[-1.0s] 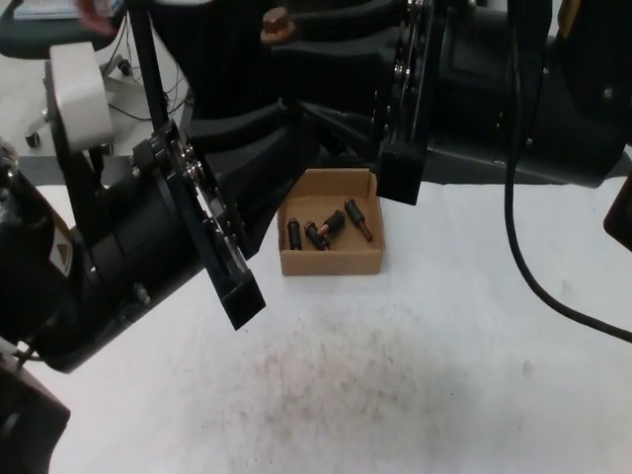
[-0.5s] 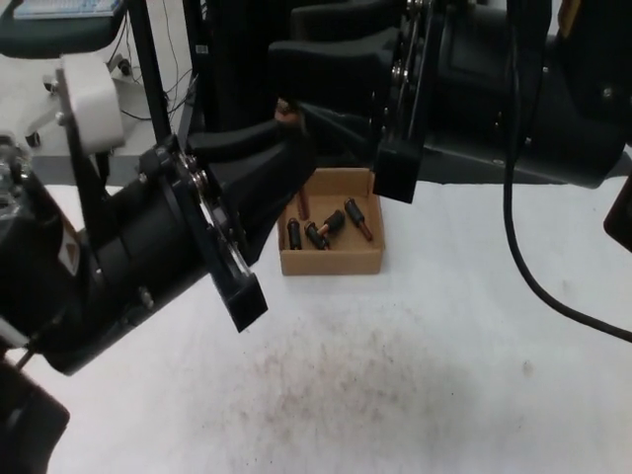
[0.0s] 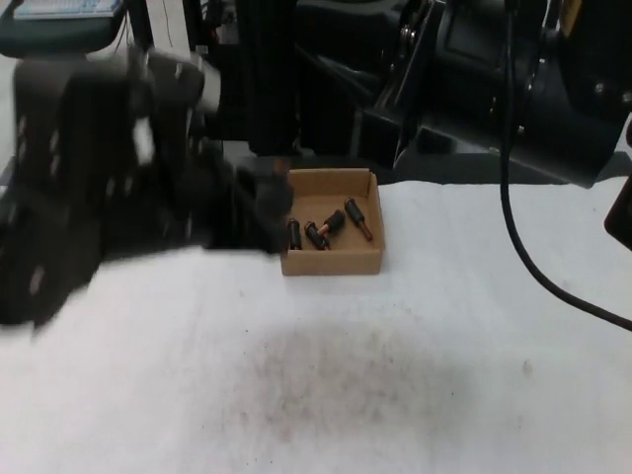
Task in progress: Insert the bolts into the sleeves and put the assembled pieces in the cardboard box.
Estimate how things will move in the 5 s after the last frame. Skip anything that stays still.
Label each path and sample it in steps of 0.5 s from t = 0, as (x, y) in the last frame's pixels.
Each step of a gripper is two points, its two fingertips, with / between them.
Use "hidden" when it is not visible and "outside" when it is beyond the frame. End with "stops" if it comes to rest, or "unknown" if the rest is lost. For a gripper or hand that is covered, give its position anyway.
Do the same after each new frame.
rusty bolt: (286, 201) (310, 165) (316, 203) (317, 214) (330, 238) (339, 238) stops
black sleeve: hidden (311, 158) (318, 197) (319, 207) (328, 231) (337, 234) stops
bolt with black sleeve: (332, 223) (332, 223) (332, 223) (332, 223) (342, 228) (348, 228) stops
left gripper: (269, 180)/(282, 199) (303, 153)/(318, 158) (310, 192)/(326, 196) (302, 188)/(328, 198) (286, 158)/(312, 166) (247, 126)/(281, 136) (193, 254)/(216, 265) (138, 381)/(150, 393) (119, 441)/(126, 454) (121, 447)/(128, 460) (121, 456)/(128, 464)
right gripper: (297, 28)/(318, 0) (452, 67)/(438, 30) (512, 67)/(498, 45) (512, 67)/(498, 45) (504, 78)/(496, 63) (522, 225)/(518, 211) (537, 305)/(537, 292) (551, 385)/(556, 373) (563, 435)/(570, 424) (568, 446)/(575, 435) (564, 436)/(571, 424)

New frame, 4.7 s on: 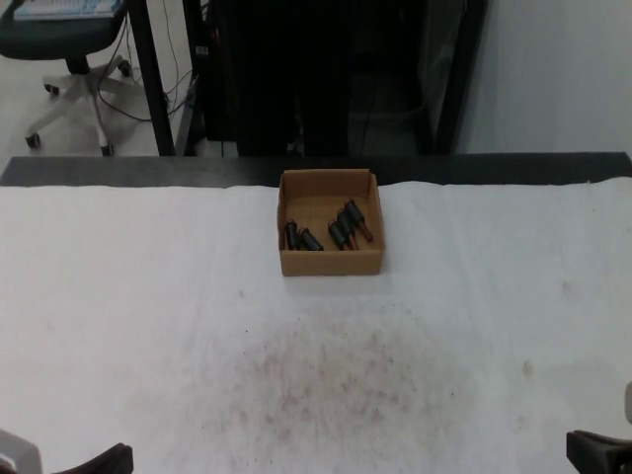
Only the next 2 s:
left gripper: (121, 447)/(128, 460) (120, 461)/(127, 467) (120, 472)/(126, 472) stops
right gripper: (568, 446)/(575, 435) (561, 429)/(569, 417) (556, 422)/(564, 410) (557, 458)/(564, 447) (557, 458)/(564, 447)

